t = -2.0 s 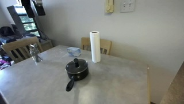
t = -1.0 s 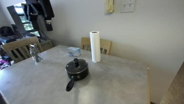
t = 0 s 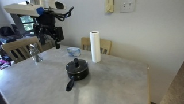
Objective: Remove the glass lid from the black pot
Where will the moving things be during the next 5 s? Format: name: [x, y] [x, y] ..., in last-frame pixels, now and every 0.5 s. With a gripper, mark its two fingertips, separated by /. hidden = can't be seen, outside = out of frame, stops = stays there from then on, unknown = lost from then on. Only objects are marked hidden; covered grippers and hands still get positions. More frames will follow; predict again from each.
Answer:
gripper: [59, 48]/[45, 45] [66, 56]/[53, 52] [68, 57]/[55, 53] [68, 55]/[55, 53] [75, 55]/[62, 57] [75, 55]/[63, 58] [81, 58]/[69, 63] [78, 61]/[67, 64] [81, 60]/[71, 65] [79, 62]/[73, 65] [79, 62]/[75, 64]

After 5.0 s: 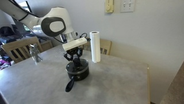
glass lid with black knob: [77, 65] [73, 62] [59, 60] [46, 64] [46, 66] [48, 67] [48, 67] [48, 68] [47, 69] stops
gripper: [79, 62]/[75, 64] [75, 57]/[70, 59] [63, 56]/[58, 58] [49, 61]/[44, 62] [46, 64]/[41, 65] [49, 64]/[45, 66] [50, 63]/[46, 65] [50, 64]/[46, 65] [49, 66]/[45, 67] [50, 66]/[42, 68] [48, 64]/[37, 66]

